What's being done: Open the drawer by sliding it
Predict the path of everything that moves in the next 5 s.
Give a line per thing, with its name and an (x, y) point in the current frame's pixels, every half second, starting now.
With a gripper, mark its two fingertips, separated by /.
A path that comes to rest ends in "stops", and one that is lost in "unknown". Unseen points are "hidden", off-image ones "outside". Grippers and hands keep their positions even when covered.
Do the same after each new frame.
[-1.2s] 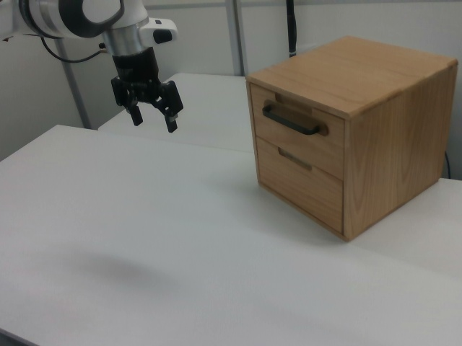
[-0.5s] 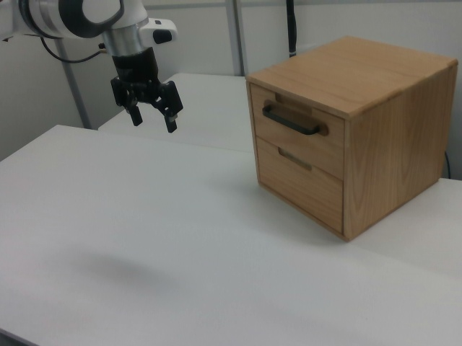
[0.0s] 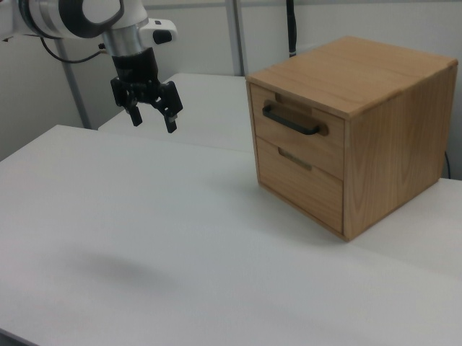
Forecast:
wooden drawer with black handle: (339, 112) (339, 112) (339, 112) (339, 112) (339, 112) (339, 112) (339, 112) (339, 112) (338, 112) (335, 113) (313, 123)
gripper: (172, 131)/(140, 125) (172, 132)/(140, 126) (169, 124)/(155, 106) (191, 127)/(201, 99) (233, 116)/(243, 93) (264, 115)/(272, 98) (273, 125)/(280, 108) (277, 130)/(284, 115) (281, 126)/(284, 119) (276, 128)/(278, 122) (247, 141)/(250, 135)

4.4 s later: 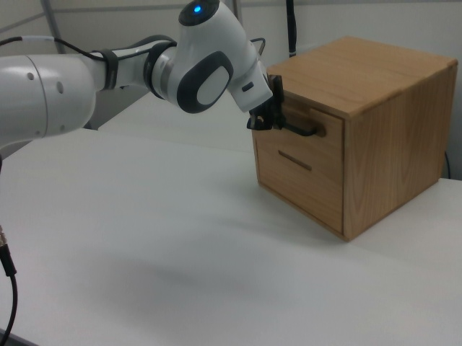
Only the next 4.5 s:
wooden drawer with black handle: (337, 112) (316, 122) (295, 131) (278, 135) (263, 139) (261, 140) stops
gripper: (278, 127)/(280, 121) (250, 139)/(253, 134) (227, 151)/(231, 146) (202, 160)/(207, 156) (180, 165)/(192, 153) (160, 167)/(180, 148) (150, 146)/(170, 124) (139, 137)/(139, 114) (160, 131)/(135, 119) (185, 132)/(156, 124)

